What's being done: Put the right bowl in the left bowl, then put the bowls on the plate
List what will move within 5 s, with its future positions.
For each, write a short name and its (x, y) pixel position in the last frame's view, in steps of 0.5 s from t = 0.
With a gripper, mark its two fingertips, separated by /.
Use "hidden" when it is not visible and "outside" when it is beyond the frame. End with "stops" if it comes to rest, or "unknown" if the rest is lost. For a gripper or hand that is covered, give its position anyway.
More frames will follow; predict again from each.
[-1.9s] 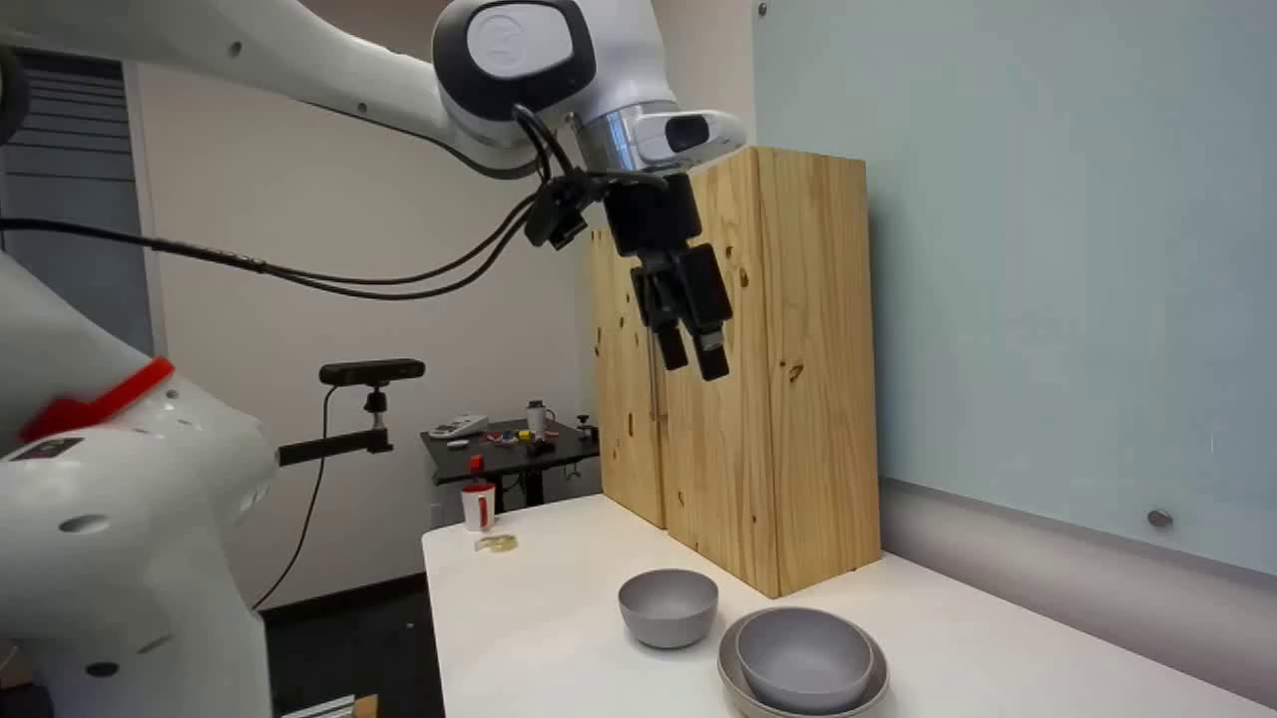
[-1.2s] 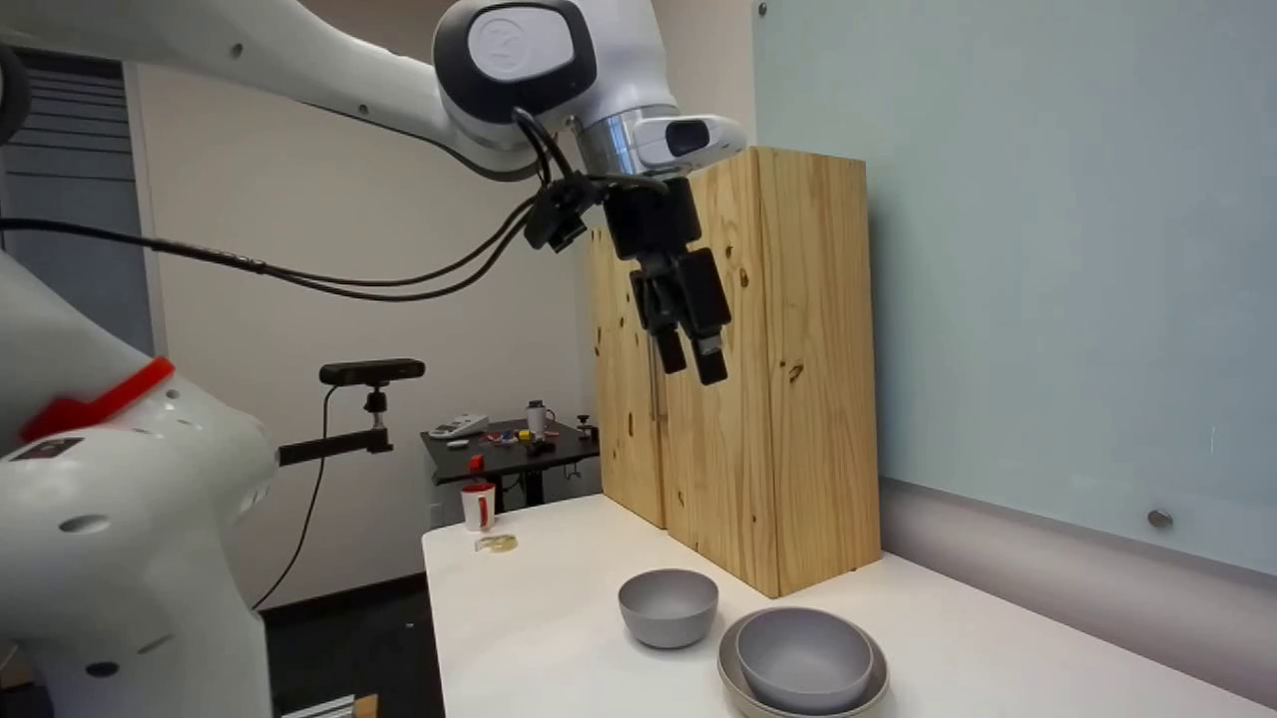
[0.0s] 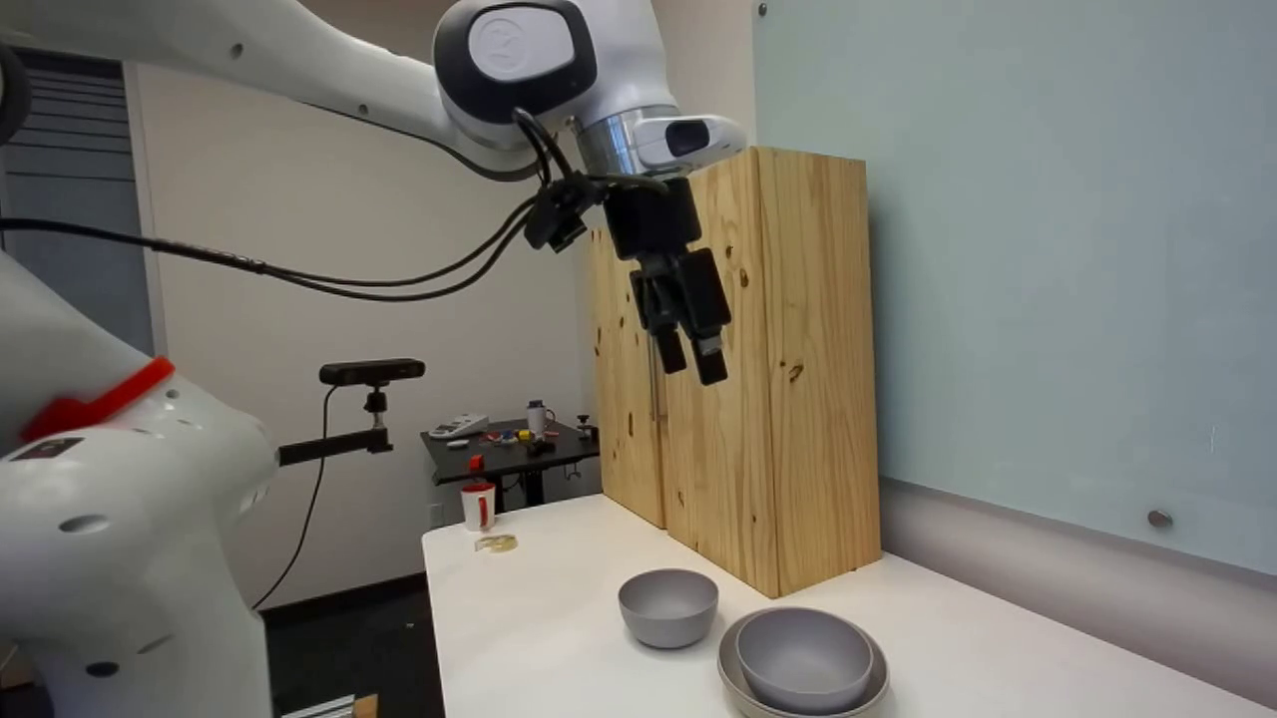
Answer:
gripper: (719, 378)/(681, 370) (738, 368)/(698, 361) (793, 382)/(748, 368) (836, 472)/(786, 442) (850, 558)/(800, 515) (854, 562)/(805, 520) (862, 577)/(812, 539) (882, 606)/(830, 565) (890, 616)/(837, 575) (878, 658)/(827, 611) (877, 656)/(827, 608)

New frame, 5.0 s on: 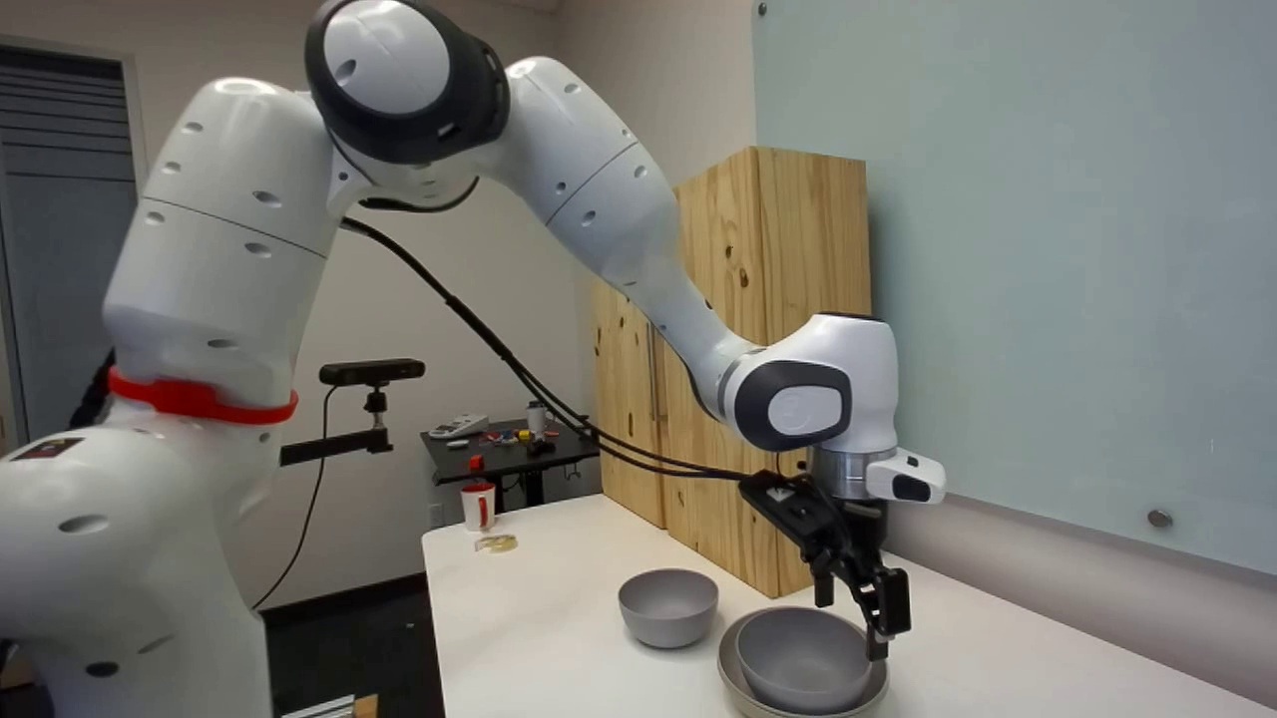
gray bowl: (804, 660) (804, 660) (804, 660) (804, 663) (809, 658) (817, 647) (821, 654) (824, 660) stops
gripper: (877, 656)/(827, 608) (869, 693)/(816, 641) outside/(835, 679) outside/(849, 713) outside (878, 673)/(874, 670) (892, 676)/(874, 662) (889, 674)/(886, 672) (910, 691)/(868, 660) (899, 695)/(873, 675) (888, 691)/(888, 691)

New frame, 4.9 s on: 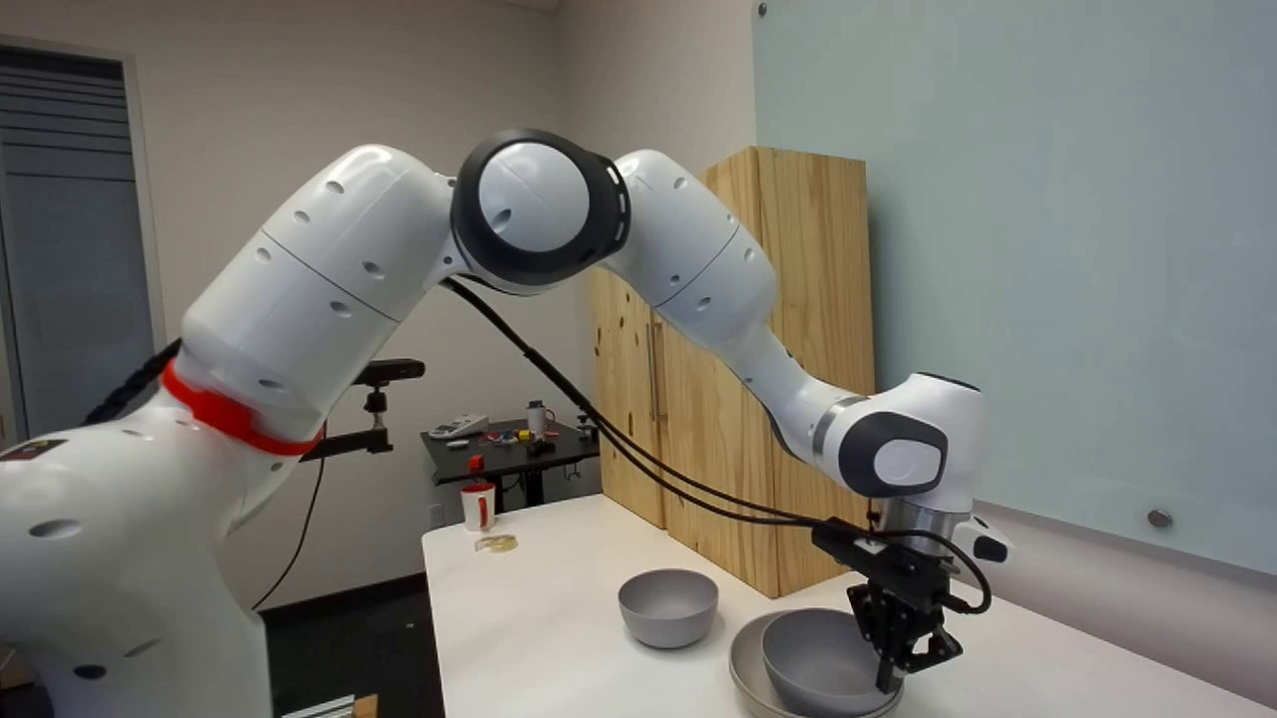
gray bowl: (832, 664) (829, 664) (828, 664) (828, 664) (826, 664) (830, 660) (842, 627) (834, 586) (797, 558) (748, 541) (711, 544)
gripper: (888, 691)/(887, 690) (899, 700)/(880, 685) (919, 708)/(862, 665) (912, 714)/(862, 675) (889, 708)/(878, 699) (886, 702)/(883, 700) (900, 660)/(897, 658) (891, 610)/(888, 608) (850, 576)/(848, 574) (796, 553)/(794, 552) (767, 547)/(765, 546)

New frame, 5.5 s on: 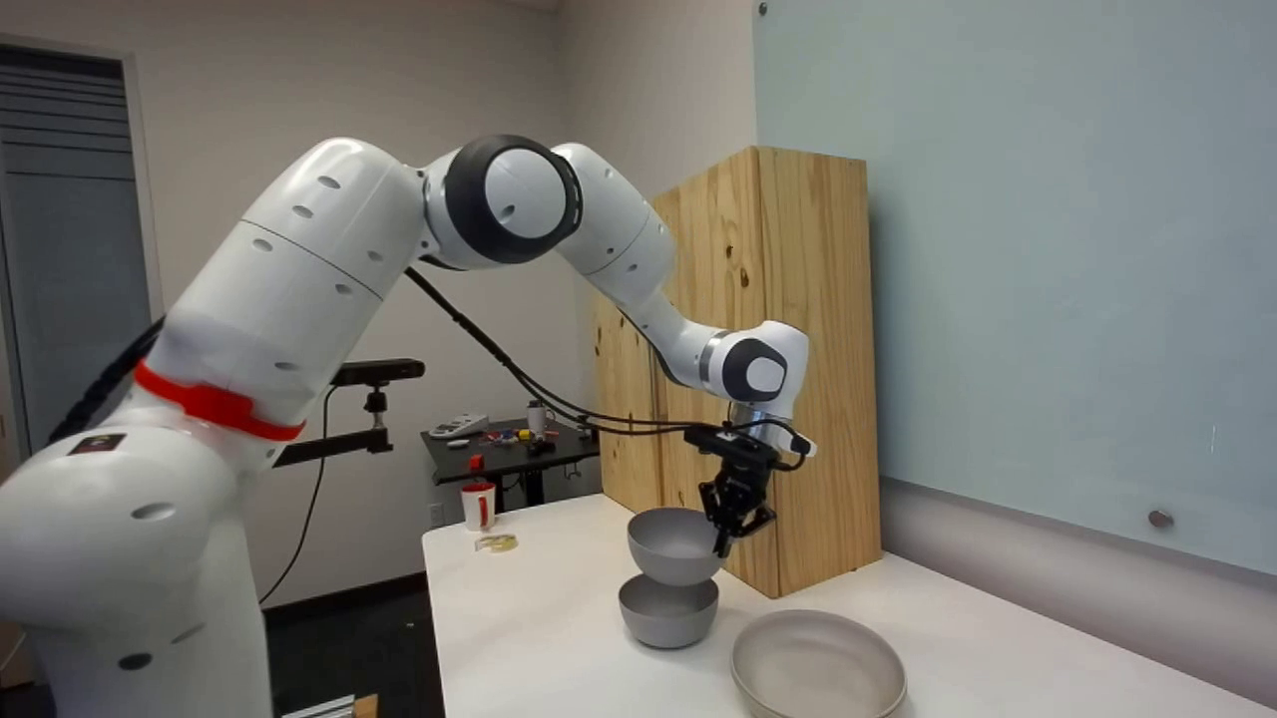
gray bowl: (676, 546) (672, 573) (672, 581) (667, 575) (663, 578) (663, 592) stops
gripper: (723, 556)/(721, 555) (719, 588)/(717, 587) (722, 595)/(720, 593) (713, 583)/(711, 582) (708, 585)/(706, 584) (706, 591)/(702, 590) (722, 596)/(691, 585) (741, 600)/(693, 581) (744, 612)/(695, 591) (729, 607)/(682, 586) (727, 615)/(681, 592)

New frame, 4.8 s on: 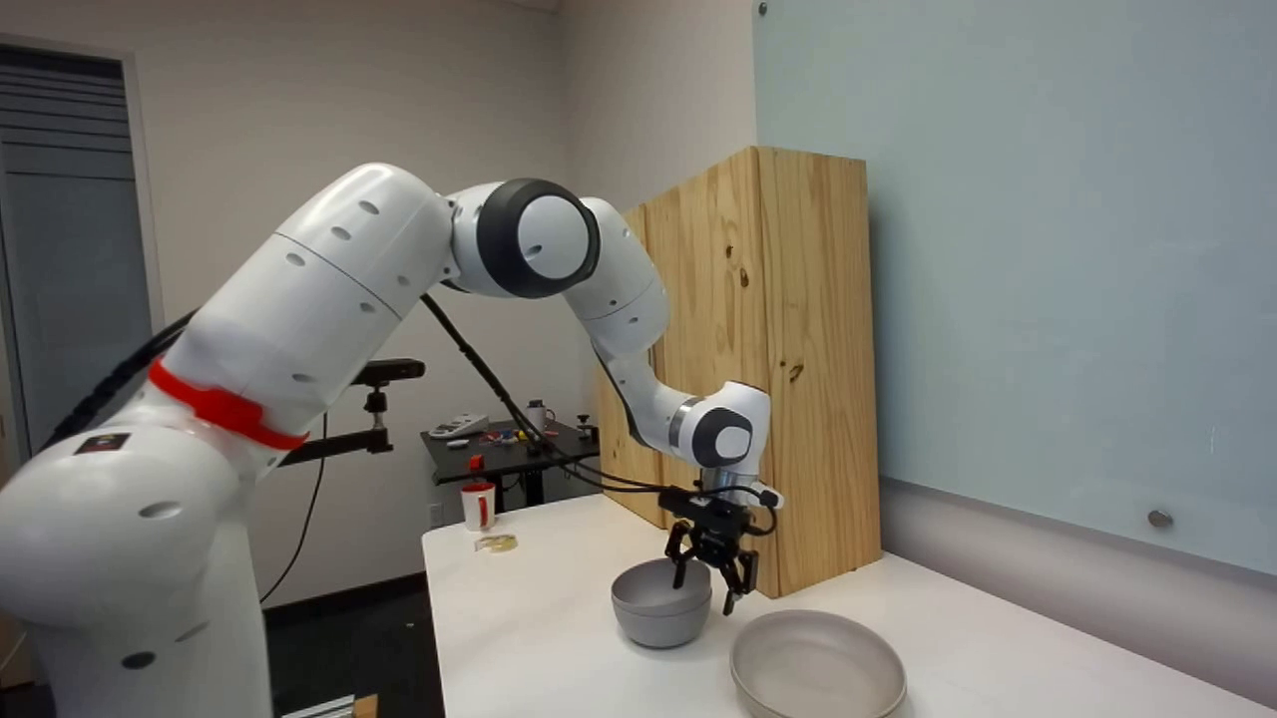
gray bowl: (663, 598) (663, 598) (663, 598) (664, 597) (674, 584) (694, 562) (740, 548) (788, 568) (806, 597) (808, 629) (811, 649)
gray bowl: (663, 608) (663, 608) (663, 608) (664, 607) (674, 594) (694, 572) (740, 558) (788, 579) (806, 609) (808, 641) (811, 663)
gripper: (727, 610)/(680, 588) (723, 623)/(682, 601) (708, 625)/(692, 617) (705, 624)/(697, 619) (716, 609)/(708, 605) (731, 586)/(723, 582) (784, 570)/(775, 566) (842, 597)/(832, 592) (861, 636)/(851, 629) (854, 681)/(844, 672) (862, 706)/(852, 697)

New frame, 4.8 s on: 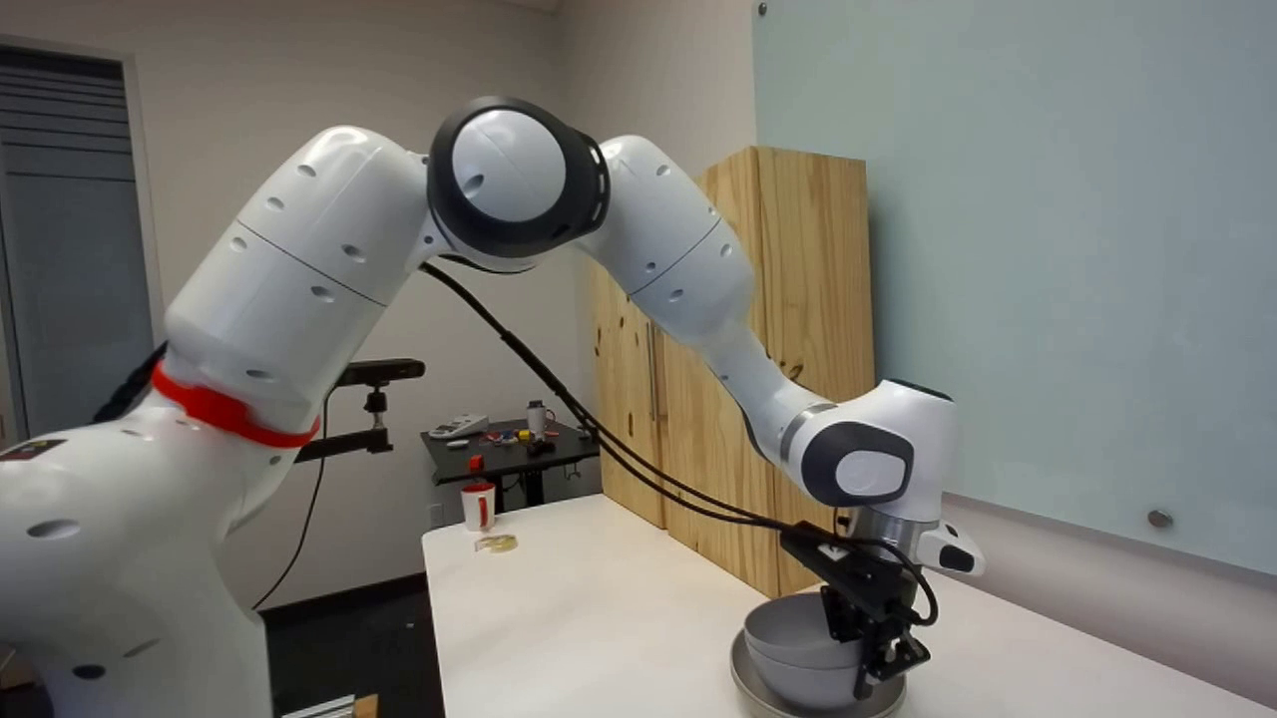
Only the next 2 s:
gripper: (862, 696)/(852, 687) (863, 715)/(848, 702) outside/(829, 681) (890, 672)/(830, 627) (888, 593)/(829, 560)

